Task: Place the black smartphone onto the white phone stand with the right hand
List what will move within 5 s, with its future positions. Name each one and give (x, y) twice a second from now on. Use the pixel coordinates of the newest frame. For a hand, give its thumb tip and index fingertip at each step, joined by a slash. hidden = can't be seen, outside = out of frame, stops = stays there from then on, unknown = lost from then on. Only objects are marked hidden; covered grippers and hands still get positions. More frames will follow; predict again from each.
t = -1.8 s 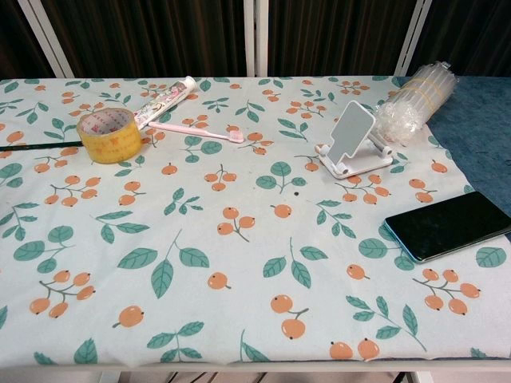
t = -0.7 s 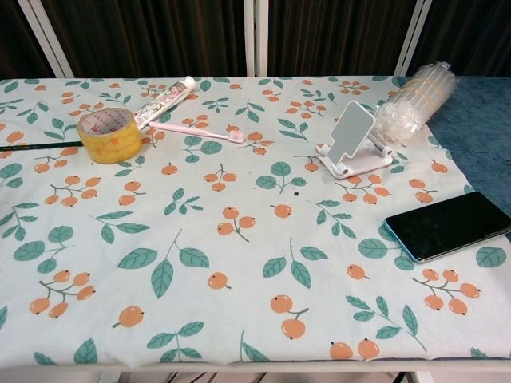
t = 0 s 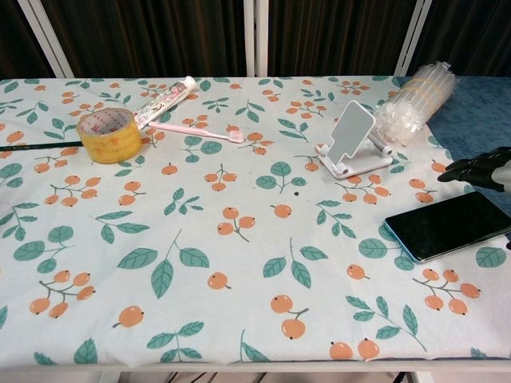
black smartphone: (450, 226) (450, 226) (450, 226) (449, 226) (447, 222) (445, 214) (445, 195) (449, 139) (443, 56) (406, 62) (386, 79)
right robot hand: (507, 246)/(438, 179) (494, 249)/(429, 185) (488, 246)/(429, 193) (482, 244)/(429, 200) (477, 238)/(427, 199) (475, 229)/(426, 188) (477, 212)/(429, 168) (489, 156)/(440, 109) (491, 61)/(437, 18) (449, 54)/(389, 26) (425, 62)/(370, 45)

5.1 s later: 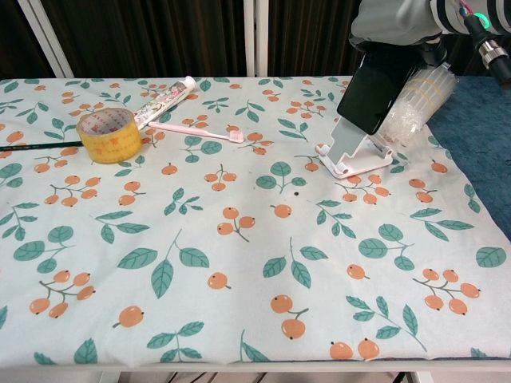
black smartphone: (382, 83) (368, 95) (365, 109) (363, 113) (361, 117) (359, 120) (359, 123) (360, 125) (358, 125) (357, 124) (360, 119)
right robot hand: (422, 64)/(368, 49) (404, 74)/(356, 61) (398, 89)/(352, 74) (394, 96)/(350, 81) (392, 101)/(348, 86) (390, 105)/(346, 89) (390, 108)/(347, 92) (390, 111)/(347, 95) (389, 111)/(343, 94) (390, 112)/(331, 92) (393, 110)/(314, 84)

